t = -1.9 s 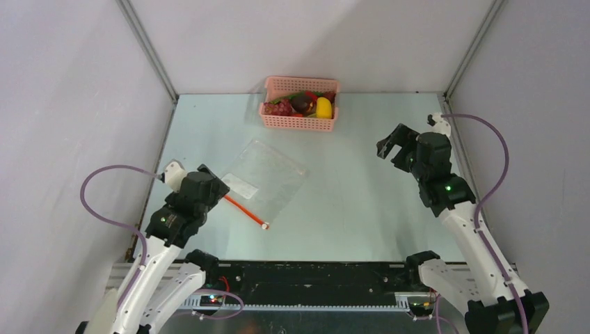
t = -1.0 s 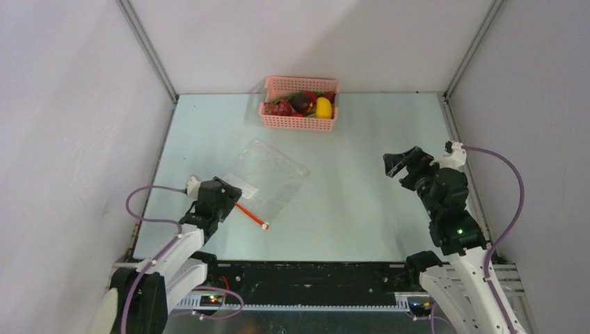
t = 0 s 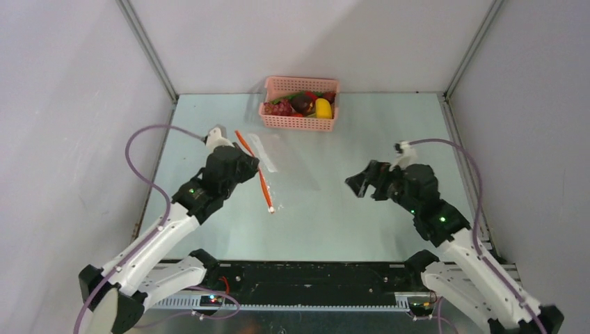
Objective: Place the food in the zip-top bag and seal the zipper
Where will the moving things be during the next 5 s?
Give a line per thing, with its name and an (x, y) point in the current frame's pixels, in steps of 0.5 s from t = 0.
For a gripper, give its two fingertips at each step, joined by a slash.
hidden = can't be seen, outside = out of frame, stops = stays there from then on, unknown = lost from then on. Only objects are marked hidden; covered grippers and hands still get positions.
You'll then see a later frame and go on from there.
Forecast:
clear zip-top bag with orange zipper: (277, 170) (270, 169) (274, 172) (277, 172) (280, 172) (290, 166) (289, 166) (287, 168) (284, 173) (288, 177) (278, 176)
left gripper: (255, 161)/(258, 166) (266, 162)/(269, 165) (272, 162)/(274, 166) (274, 165)/(275, 169) (277, 168)/(278, 172) (260, 140)/(280, 164) (268, 144)/(285, 169) (272, 147)/(284, 172) (274, 169)/(277, 174) (279, 177)/(281, 180) (259, 170)/(261, 173)
right gripper: (348, 185)/(373, 197) (293, 192)/(307, 205) (276, 191)/(287, 208) (282, 193)/(293, 202) (290, 181)/(294, 188) (301, 176)/(304, 181) (298, 177)/(301, 182) (295, 181)/(298, 185) (292, 181)/(300, 195) (296, 162)/(300, 171) (298, 167)/(300, 173)

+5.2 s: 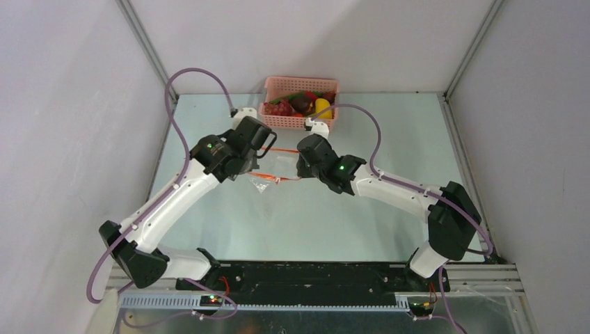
clear zip-top bag with orange zipper: (275, 176) (267, 168) (254, 164) (252, 163) (251, 164) (250, 168) (257, 175) (258, 183) (261, 187) stops
pink plastic basket: (300, 104) (300, 104) (300, 104) (300, 104) (304, 111) (323, 145) (344, 175) stops
dark purple round fruit: (301, 102) (301, 102) (301, 102) (301, 102) (306, 108) (324, 142) (344, 173) stops
bunch of red grapes: (279, 109) (279, 109) (279, 109) (279, 109) (284, 115) (300, 152) (320, 186) stops
yellow mango-like fruit: (324, 109) (324, 109) (324, 109) (322, 109) (327, 118) (348, 154) (373, 183) stops
red chili pepper: (314, 97) (314, 97) (314, 97) (314, 97) (320, 103) (339, 137) (360, 165) (361, 167) (364, 170) stops
green cucumber: (295, 97) (295, 97) (295, 97) (295, 97) (299, 102) (315, 134) (334, 163) stops
orange carrot: (300, 115) (300, 115) (300, 115) (300, 115) (303, 122) (322, 160) (344, 195) stops
small dark red fruit: (329, 97) (329, 97) (329, 97) (329, 97) (334, 104) (353, 135) (372, 161) hidden hidden hidden hidden
left gripper: (253, 168)/(254, 171) (249, 152)/(251, 155) (244, 143)/(246, 146) (242, 141)/(244, 144) (240, 143)/(242, 145) (237, 147)/(239, 150) (242, 158)/(244, 161) (245, 166)/(247, 169) (252, 171)/(254, 174) (255, 172)/(257, 174) (257, 172)/(259, 174)
right gripper: (298, 169)/(301, 174) (284, 155)/(296, 164) (321, 114)/(337, 123) (328, 113)/(334, 118) (337, 123)/(340, 125) (361, 157)/(364, 159) (385, 186)/(390, 189) (366, 183)/(385, 187) (340, 174)/(362, 174) (334, 176)/(355, 176) (334, 175)/(355, 175)

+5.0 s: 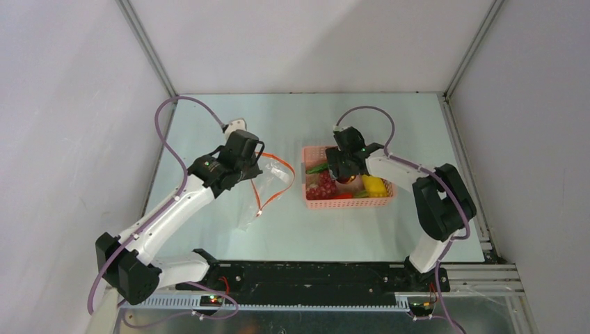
clear zip-top bag with orange zipper: (266, 188) (267, 188) (266, 189) (264, 188) (264, 185) (270, 182) (276, 179) (270, 182) stops
dark purple round fruit: (345, 173) (314, 161) (274, 171) (260, 180) (255, 192) (268, 196) (276, 195) (266, 200) stops
right gripper: (334, 175)/(355, 175) (311, 152)/(314, 177) (275, 160)/(279, 186) (264, 162)/(268, 189) (268, 158)/(271, 186) (290, 151)/(297, 175) (311, 162)/(325, 173) (308, 169)/(326, 180) (321, 167)/(342, 175) (316, 179)/(336, 184) (312, 181)/(329, 186)

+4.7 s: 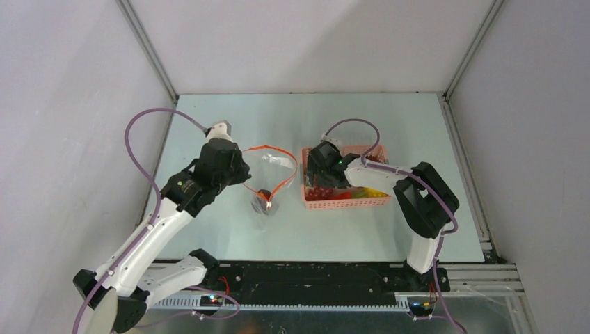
bunch of red grapes: (320, 189) (321, 189) (312, 181) (295, 167) (274, 170) (275, 193) (276, 200) stops
left gripper: (248, 173)/(250, 176) (249, 173)/(250, 176) (250, 173)/(252, 176) (253, 173)/(254, 176) (254, 173)/(255, 176) (254, 173)/(255, 176) (255, 173)/(256, 176) (257, 173)/(258, 176) stops
right gripper: (309, 181)/(330, 185) (315, 181)/(329, 186) (307, 174)/(319, 183) (291, 162)/(302, 176) (270, 163)/(281, 181) (261, 171)/(274, 192) (287, 162)/(295, 181) (333, 175)/(352, 177) (350, 185)/(370, 178) (355, 188)/(375, 179) (357, 187)/(377, 178)

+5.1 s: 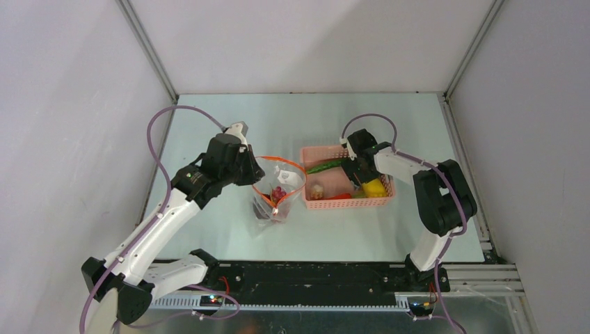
dark purple round fruit: (266, 209) (266, 209) (266, 209) (266, 209) (266, 209) (264, 209) (264, 209) (268, 206) (273, 203) (277, 196) (279, 196)
bunch of red grapes: (278, 200) (278, 200) (278, 200) (278, 200) (278, 200) (278, 200) (278, 200) (280, 196) (283, 191) (283, 184) (283, 186)
yellow mango-like fruit: (373, 186) (374, 185) (368, 175) (325, 161) (281, 165) (270, 191) (267, 209) (270, 207) (275, 205) (280, 200) (283, 203)
right gripper: (358, 186)/(377, 178) (360, 185)/(378, 177) (355, 169)/(376, 166) (312, 152)/(328, 165) (268, 157)/(284, 176) (264, 162)/(279, 182) (273, 170)/(286, 190) (282, 173)/(291, 186) (287, 169)/(292, 175) (286, 160)/(289, 165) (282, 162)/(285, 167)

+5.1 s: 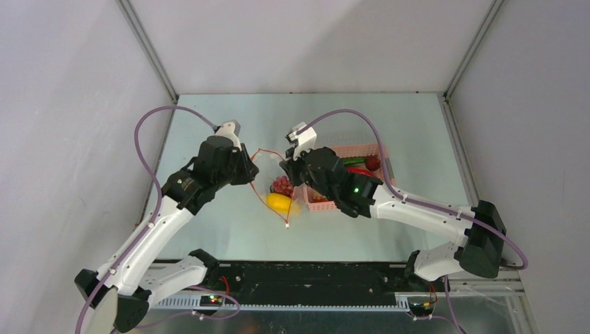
clear zip-top bag with orange zipper: (278, 187) (277, 188) (278, 188) (280, 191) (275, 190) (244, 187) (253, 189) stops
dark purple round fruit: (279, 197) (279, 196) (279, 195) (279, 194) (274, 193) (238, 188) (249, 190) stops
bunch of red grapes: (283, 187) (282, 187) (282, 187) (284, 188) (278, 188) (244, 189) (255, 193) stops
yellow mango-like fruit: (283, 204) (282, 204) (282, 204) (283, 206) (276, 205) (231, 196) (246, 204) stops
red chili pepper: (362, 173) (362, 173) (363, 174) (365, 174) (364, 175) (357, 179) (358, 170) (333, 157) (270, 164) (260, 177) (263, 189)
right gripper: (281, 163)/(284, 168) (273, 172)/(286, 191) (331, 172)/(348, 171) (339, 177)/(354, 186) (341, 177)/(355, 186) (349, 179)/(356, 178) (353, 171)/(360, 168) (330, 158)/(337, 157) (266, 161)/(274, 166) (257, 175)/(265, 176) (261, 189)/(269, 188)

